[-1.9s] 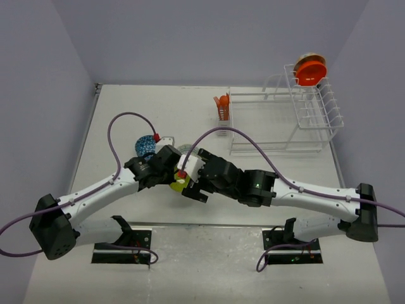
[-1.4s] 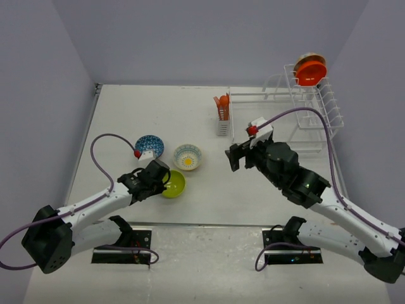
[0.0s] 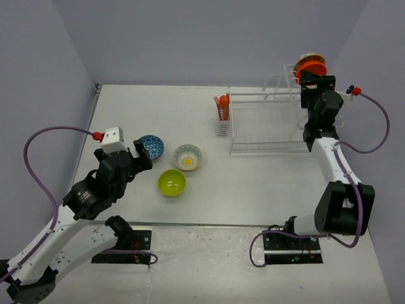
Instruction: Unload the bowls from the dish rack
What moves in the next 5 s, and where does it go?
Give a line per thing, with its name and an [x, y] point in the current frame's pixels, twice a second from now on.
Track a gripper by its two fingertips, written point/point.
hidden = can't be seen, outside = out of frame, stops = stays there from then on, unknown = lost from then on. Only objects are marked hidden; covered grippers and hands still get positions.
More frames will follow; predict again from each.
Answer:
robot's right gripper: [303, 71]/[303, 86] [309, 63]/[310, 77] [309, 64]/[309, 76] [310, 61]/[310, 71] [311, 63]/[311, 65] [312, 60]/[312, 63] [313, 59]/[313, 62] [311, 57]/[311, 59] [312, 57]/[312, 58] [311, 58]/[311, 58] [312, 61]/[312, 61]

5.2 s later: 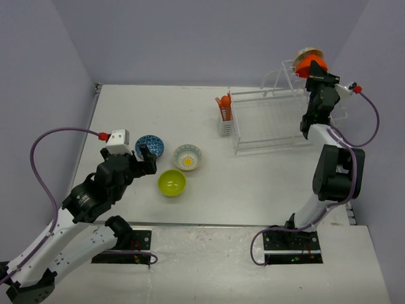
orange bowl: [311, 67] [316, 57] [291, 54] [222, 92] hidden [171, 175] hidden [171, 180] stops
robot's left gripper: [130, 157]/[155, 155] [131, 157]/[156, 155] [132, 157]/[156, 155] [108, 152]/[134, 144] [70, 170]/[89, 150] [76, 169]/[96, 151] [76, 168]/[97, 150] [77, 168]/[97, 150] [78, 167]/[98, 149] [91, 159]/[115, 145] [112, 149]/[138, 141]
robot's right gripper: [313, 62]/[313, 62] [320, 53]/[320, 53] [303, 49]/[303, 49] [216, 95]/[216, 95] [173, 178]/[173, 178] [168, 185]/[168, 185] [170, 191]/[170, 191] [171, 194]/[171, 193] [171, 198]/[171, 186] [173, 174]/[178, 153] [268, 81]/[292, 87]

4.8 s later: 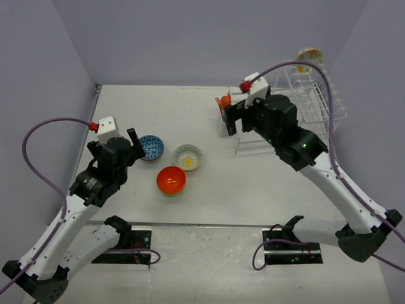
cream floral bowl: [308, 60] [308, 60] [308, 60] [308, 60] [308, 60] [308, 60] [308, 60] [308, 59] [306, 49] [297, 34] [204, 63]
robot's left gripper: [111, 150]/[136, 142] [115, 147]/[140, 141] [117, 148]/[143, 143] [120, 148]/[145, 143] [122, 148]/[147, 144] [122, 148]/[147, 144] [122, 148]/[148, 144] [122, 148]/[147, 144] [121, 148]/[147, 144] [119, 148]/[144, 143] [97, 151]/[122, 140]
robot's right gripper: [224, 116]/[248, 103] [297, 63]/[305, 83] [305, 59]/[306, 77] [306, 48]/[306, 63] [311, 45]/[310, 54] [311, 42]/[311, 50] [310, 44]/[310, 48] [308, 48]/[308, 49] [311, 52]/[311, 52] [300, 31]/[300, 32] [199, 72]/[199, 72]

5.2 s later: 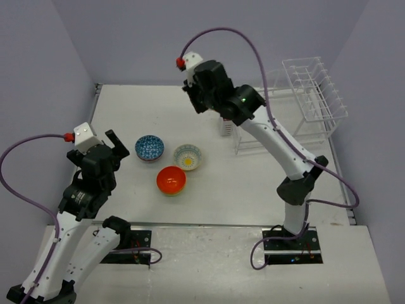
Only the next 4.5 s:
robot's left gripper: [93, 153]/[117, 140] [90, 155]/[114, 141] [89, 155]/[114, 141] [90, 155]/[114, 141] [91, 155]/[115, 141] [91, 154]/[115, 141] [91, 154]/[116, 141] [94, 151]/[118, 139] [83, 153]/[107, 139] [91, 159]/[114, 147]
robot's right gripper: [193, 99]/[193, 99] [182, 147]/[182, 147] [179, 154]/[179, 154] [180, 158]/[180, 158] [179, 160]/[179, 159] [178, 162]/[180, 157] [179, 162]/[184, 153] [238, 132]/[257, 127] [290, 143]/[317, 147] [289, 150]/[316, 156]

